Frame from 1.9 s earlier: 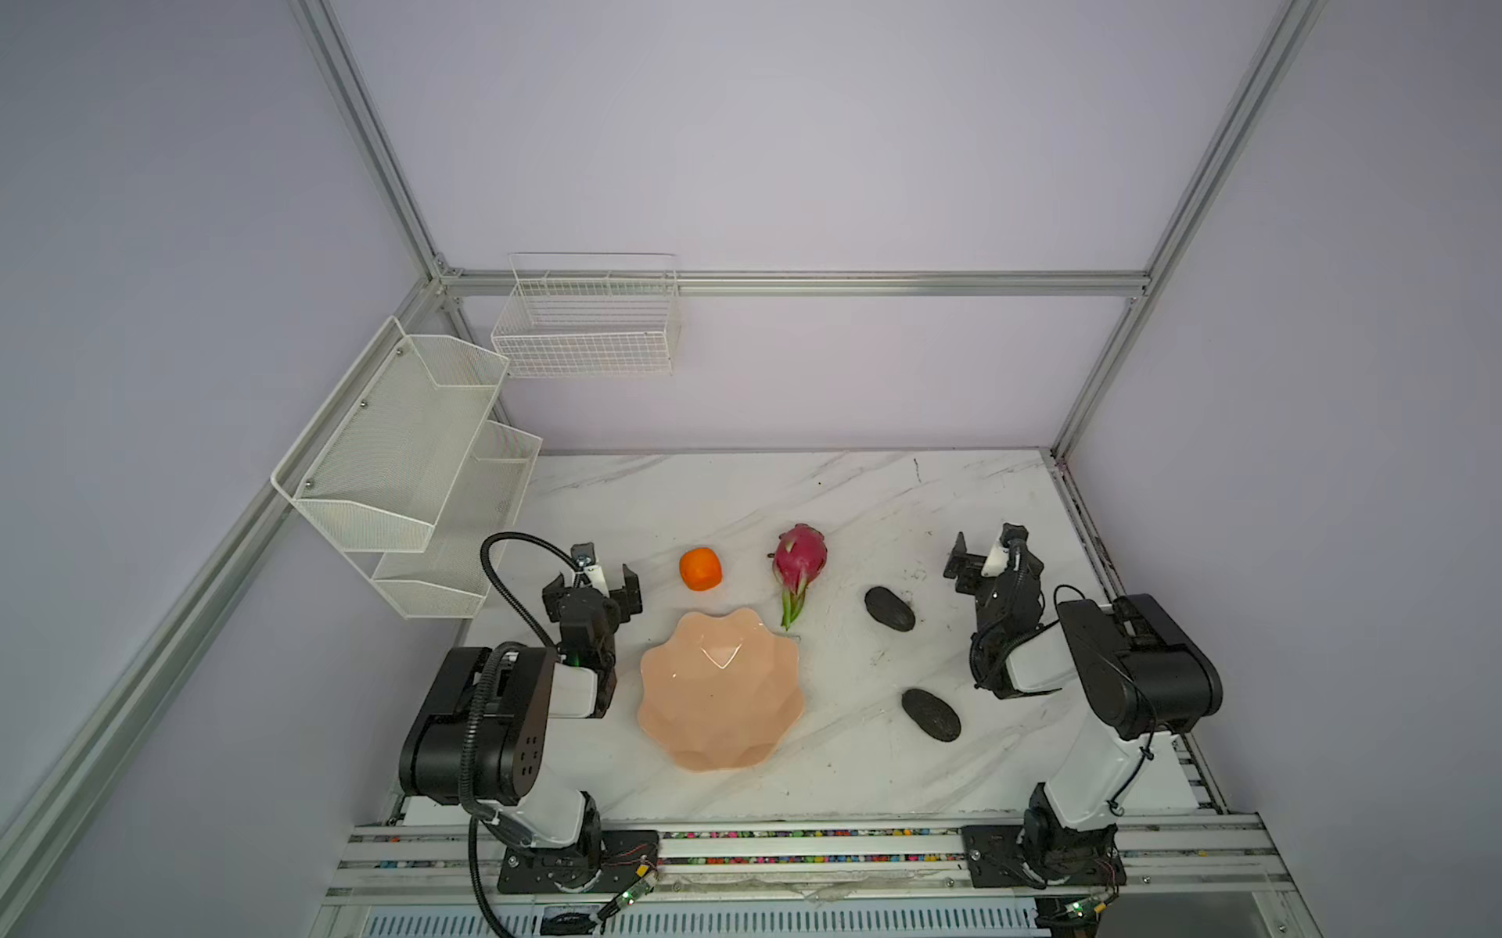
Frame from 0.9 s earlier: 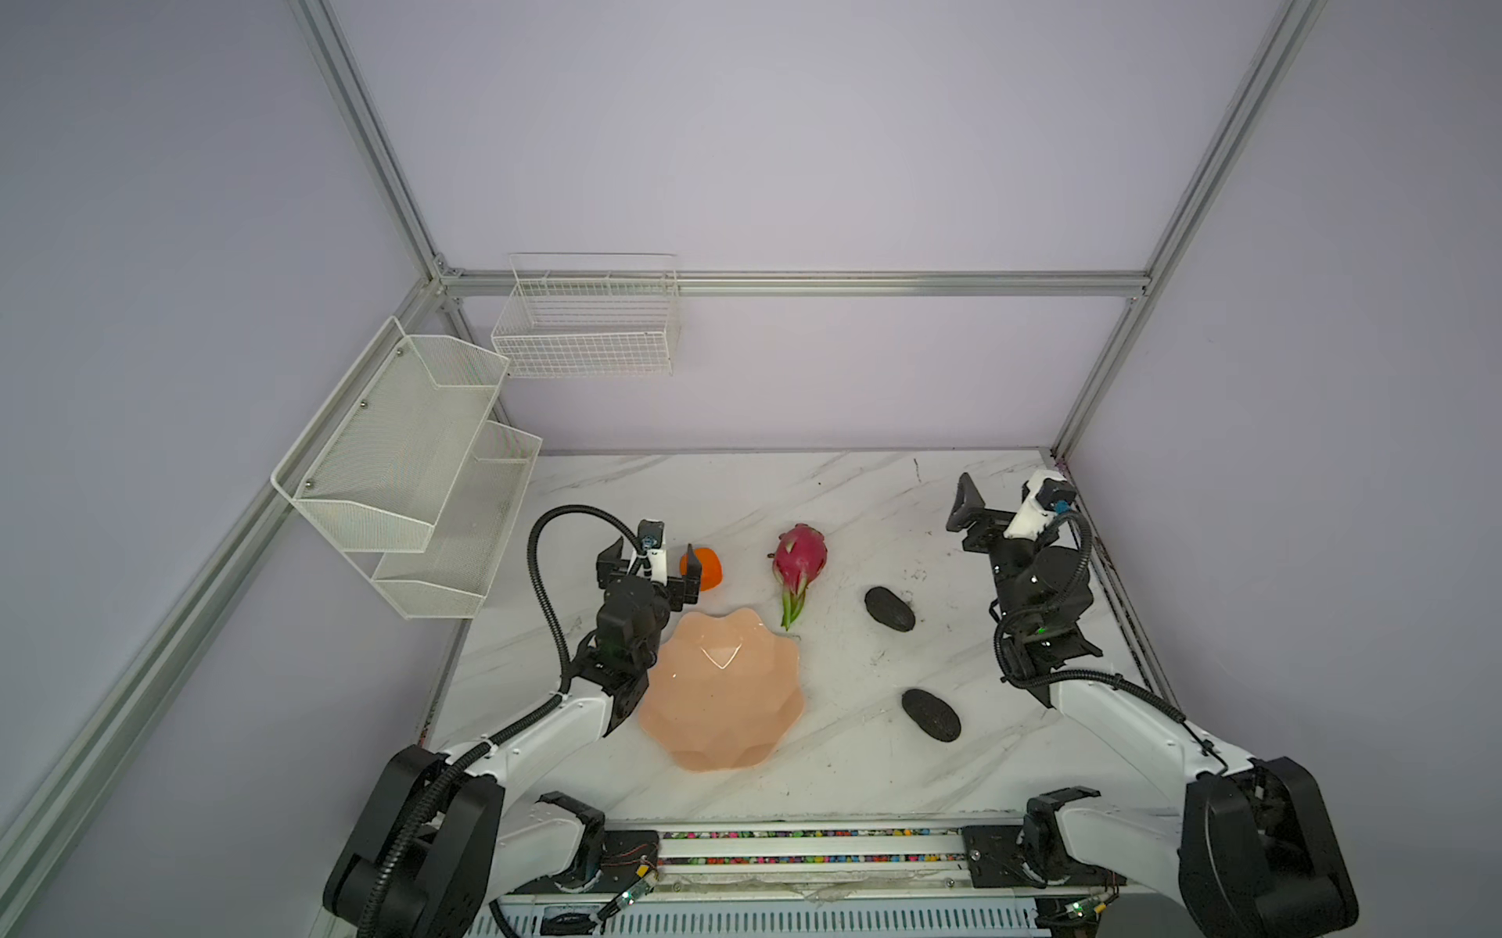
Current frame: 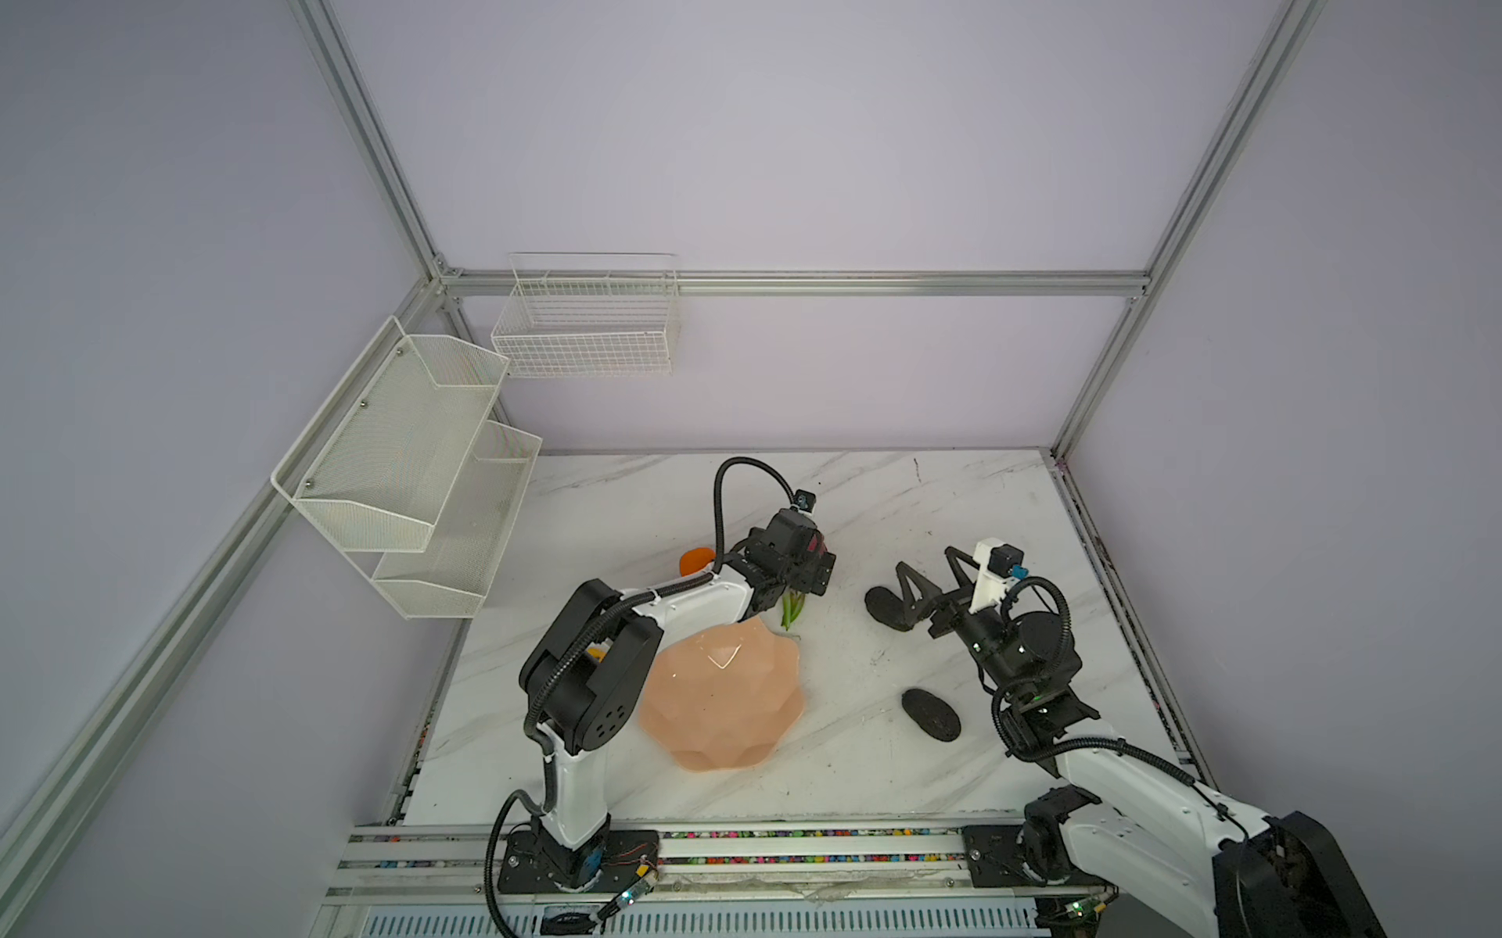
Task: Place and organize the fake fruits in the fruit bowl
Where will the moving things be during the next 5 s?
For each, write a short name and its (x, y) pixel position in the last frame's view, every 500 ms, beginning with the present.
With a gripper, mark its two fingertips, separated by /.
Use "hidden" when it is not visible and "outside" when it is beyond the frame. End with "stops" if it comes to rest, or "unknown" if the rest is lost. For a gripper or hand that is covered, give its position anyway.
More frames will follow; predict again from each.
pink dragon fruit with green leaves: (798, 565) (802, 565) (794, 568) (760, 576) (732, 640) (718, 693) stops
robot's left gripper: (773, 541)/(824, 559) (774, 543)/(824, 558) (784, 541)/(820, 550) (750, 502)/(792, 510) (696, 642)/(737, 649) (694, 672)/(737, 680) (689, 676)/(742, 688) (669, 637)/(728, 653) (672, 571)/(719, 577) (675, 568)/(722, 566) (683, 569)/(717, 564)
robot's right gripper: (900, 566)/(947, 551) (897, 567)/(943, 552) (896, 568)/(942, 553) (878, 583)/(917, 555) (808, 646)/(830, 590) (801, 653)/(823, 597) (800, 652)/(823, 598) (803, 636)/(832, 586) stops

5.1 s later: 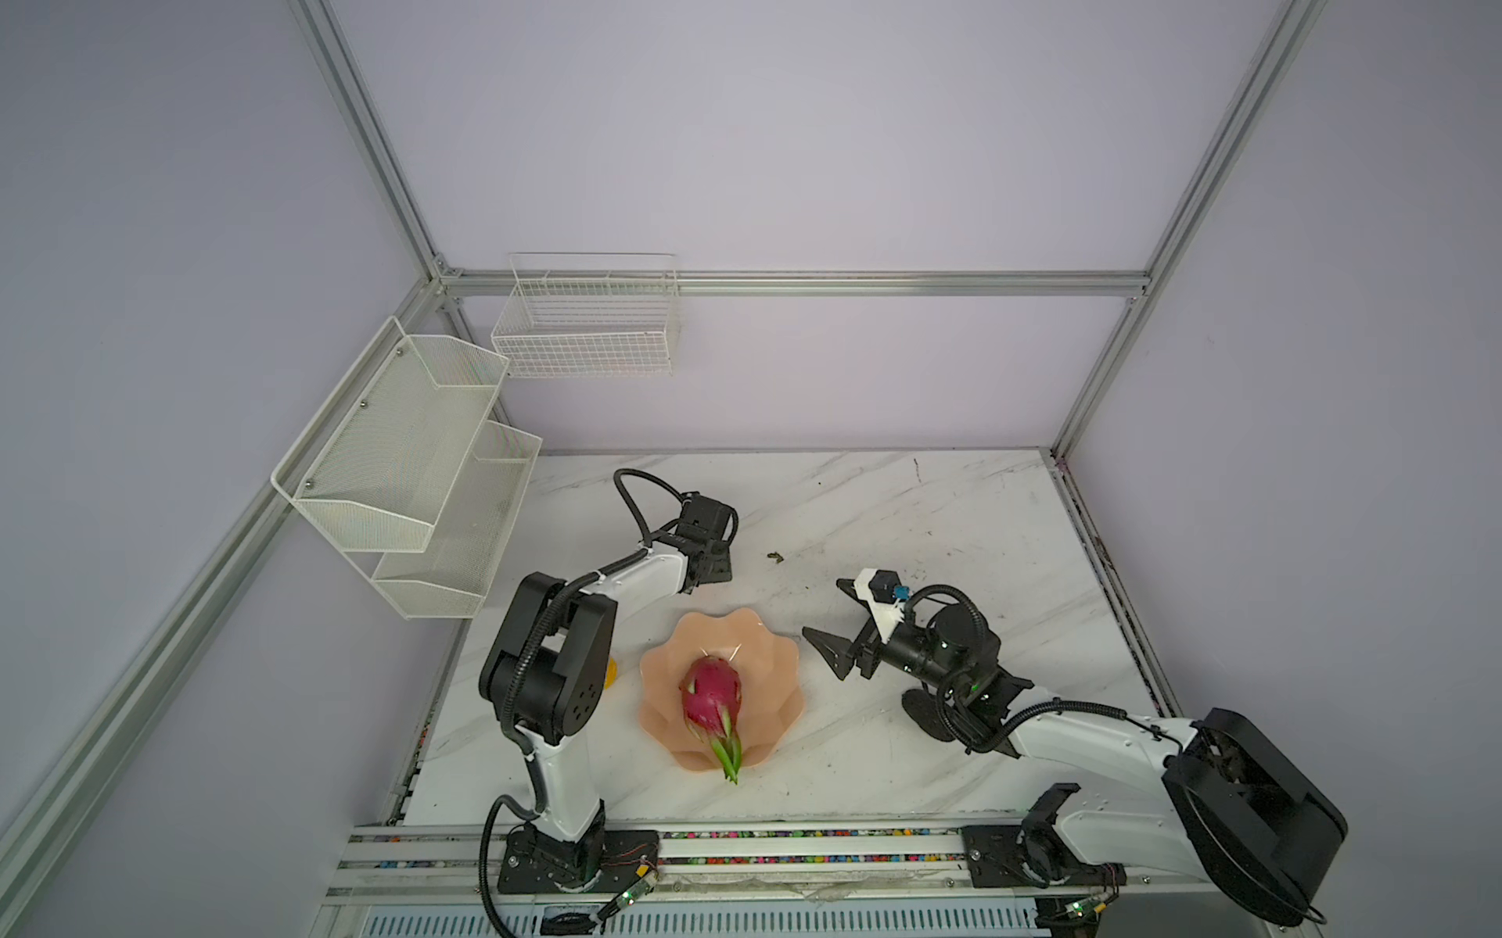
orange: hidden (681, 575) hidden hidden hidden hidden (669, 703) stops
robot's left gripper: (683, 565)/(717, 561) (668, 565)/(705, 580) (647, 614)/(662, 655) (649, 670)/(654, 713) (660, 691)/(663, 732) (660, 687)/(666, 751) (647, 651)/(658, 722) (577, 613)/(603, 671) (581, 617)/(615, 651) (580, 651)/(611, 675) (587, 658)/(609, 675)
robot's right gripper: (804, 632)/(837, 585) (811, 625)/(844, 575) (814, 629)/(846, 578) (812, 630)/(844, 580) (811, 631)/(843, 581) (811, 631)/(843, 581) (809, 634)/(841, 584) (762, 684)/(786, 620) stops

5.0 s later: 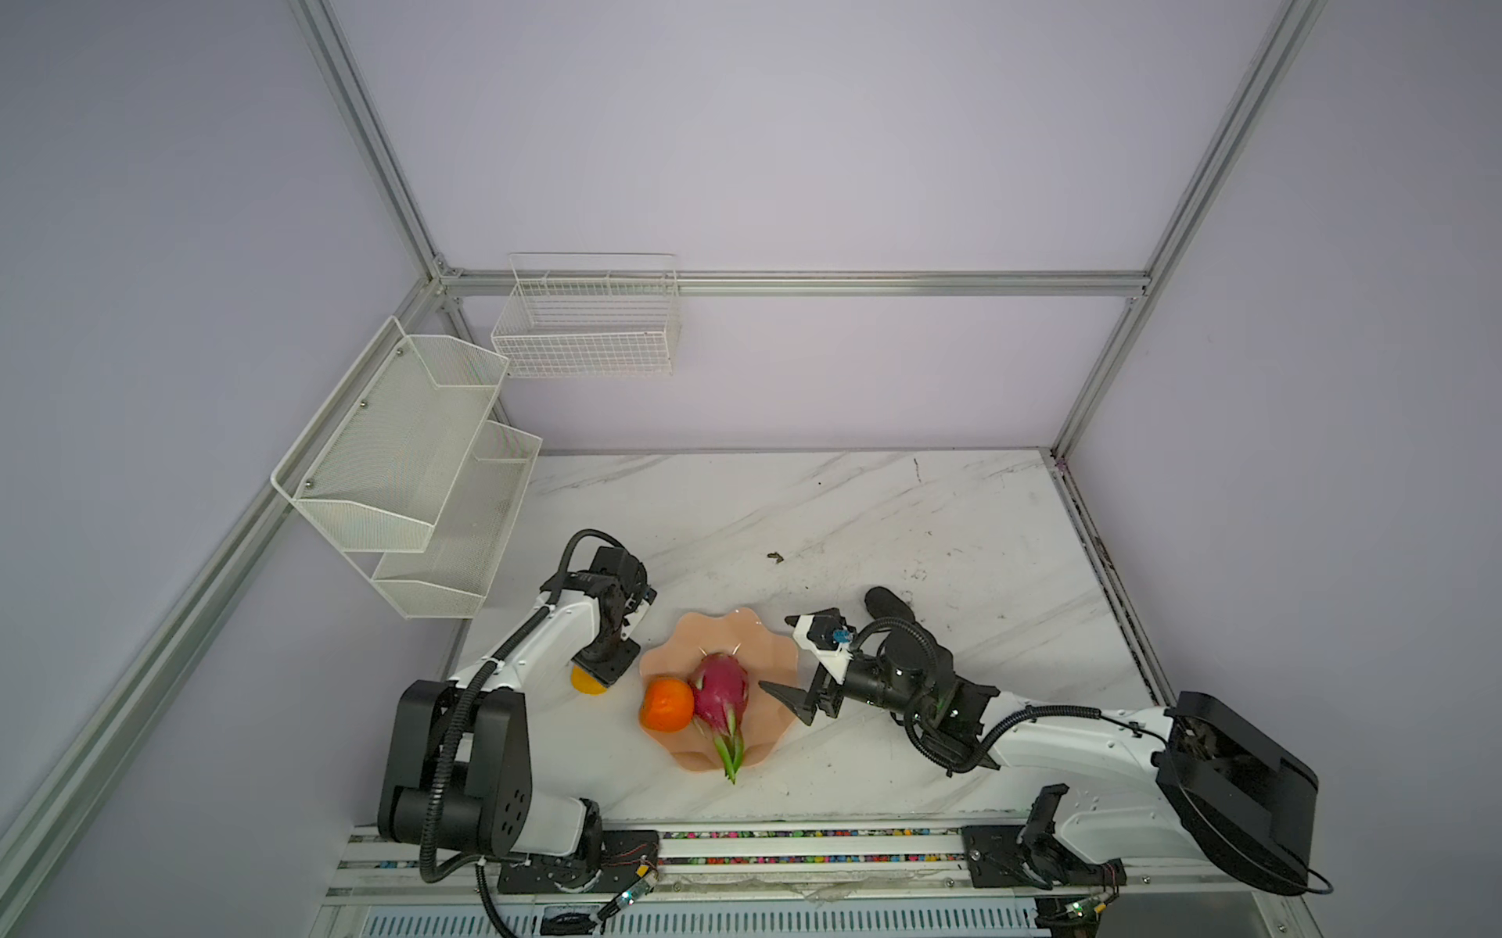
yellow pear: (594, 671) (600, 669) (626, 647) (674, 637) (684, 643) (690, 645) (690, 647) (699, 643) (699, 643) (699, 643) hidden
robot's left gripper: (587, 658)/(609, 675) (593, 659)/(611, 671) (621, 627)/(637, 639) (669, 621)/(681, 634) (678, 625)/(690, 637) (680, 624)/(698, 644) (679, 610)/(703, 636) (683, 607)/(707, 635) (737, 569)/(771, 631) (759, 591)/(788, 655) (754, 590)/(786, 653)
robot's right gripper: (761, 684)/(786, 623) (760, 684)/(785, 623) (768, 671)/(798, 612) (772, 665)/(804, 607) (772, 664)/(805, 606) (772, 663)/(805, 606) (790, 634)/(829, 586) (814, 606)/(859, 572) (871, 562)/(926, 564) (863, 599)/(908, 595) (871, 606)/(896, 603)

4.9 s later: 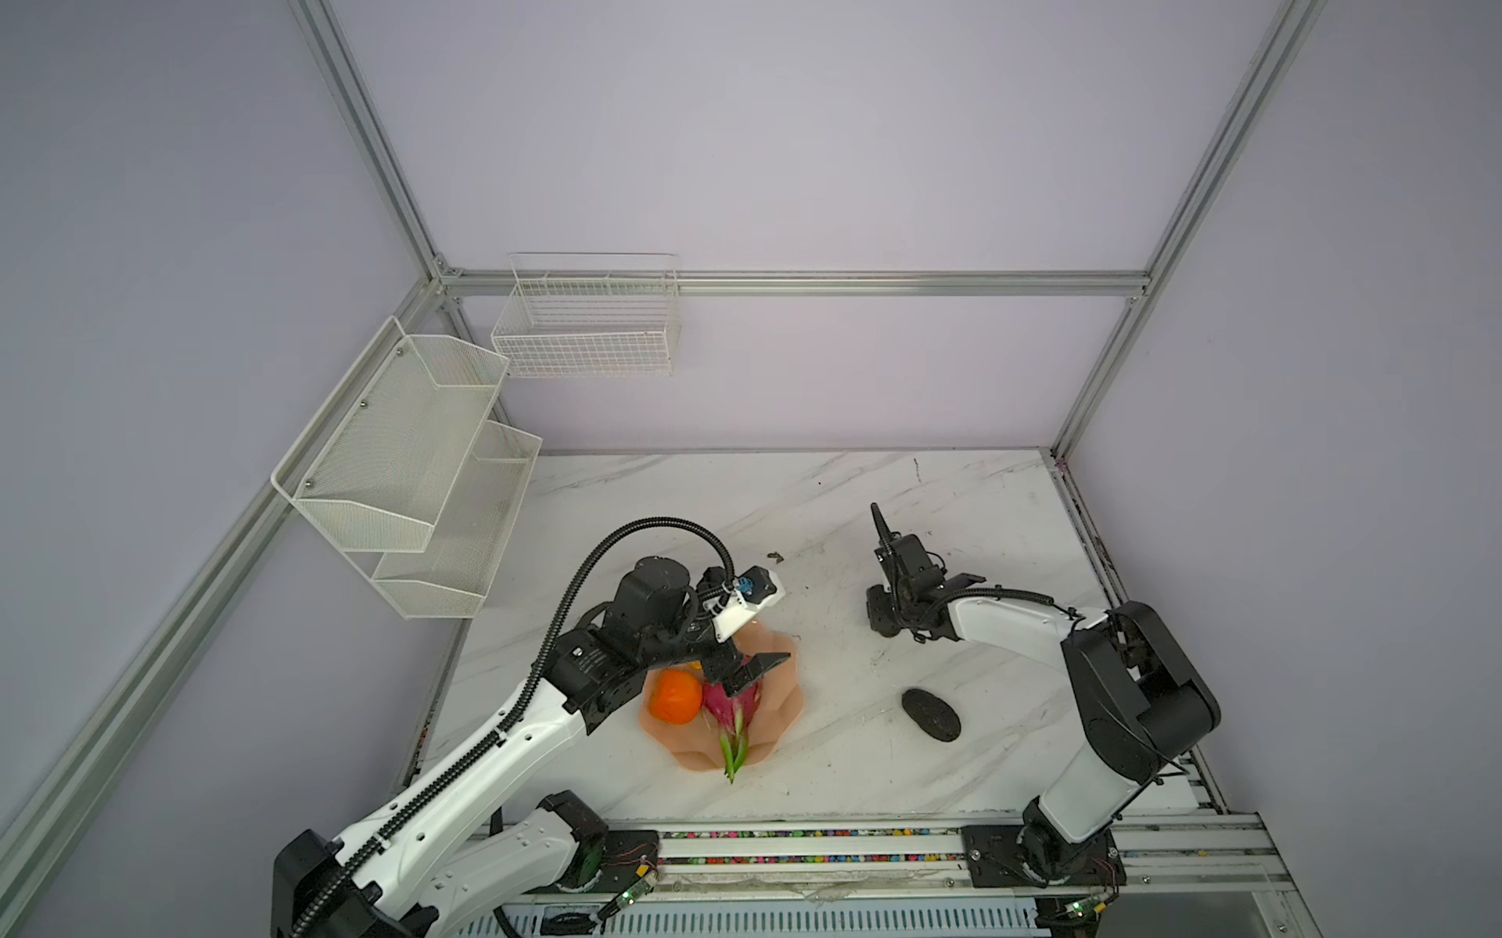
dark avocado: (885, 610) (842, 596) (789, 650) (774, 659) stops
dark avocado: (932, 713) (932, 713) (932, 713) (932, 713) (932, 713) (932, 713) hidden hidden hidden hidden (774, 727)
robot's left gripper: (756, 590)/(786, 654) (729, 598)/(764, 657) (698, 599)/(737, 657) (695, 598)/(734, 655) (696, 598)/(735, 655) (701, 598)/(740, 657) (740, 620)/(767, 686) (743, 619)/(769, 686) (742, 618)/(769, 685) (735, 614)/(764, 679) (714, 604)/(749, 666)
robot's right gripper: (872, 607)/(896, 604) (828, 597)/(852, 589) (773, 654)/(793, 642) (758, 661)/(779, 649) (746, 655)/(783, 636) (783, 623)/(830, 613) (901, 669)/(958, 681) (890, 694)/(946, 704) (877, 699)/(910, 703) (836, 678)/(863, 677) (762, 737)/(789, 727)

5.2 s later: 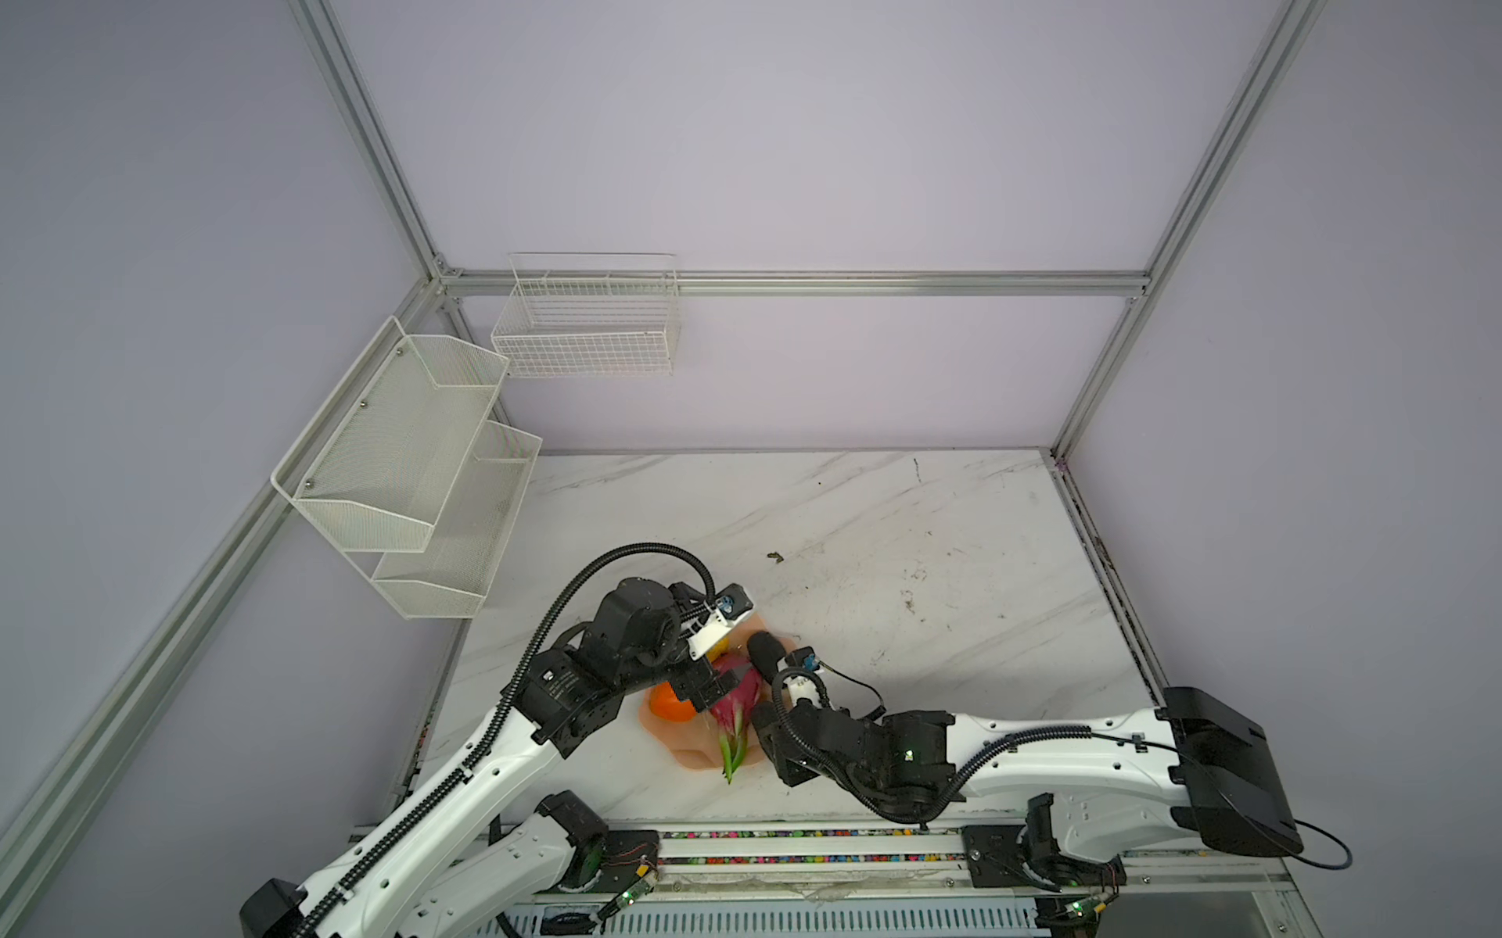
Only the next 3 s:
robot's left gripper: (711, 603)/(748, 664) (711, 603)/(747, 664) (710, 602)/(747, 663) (679, 588)/(724, 640) (597, 596)/(660, 611) (550, 588)/(612, 582) (572, 588)/(630, 586)
robot's right gripper: (763, 732)/(790, 723) (757, 715)/(786, 707) (750, 711)/(796, 697) (834, 586)/(891, 591) (967, 566)/(1026, 584) (948, 548)/(1007, 555) (956, 532)/(1012, 538)

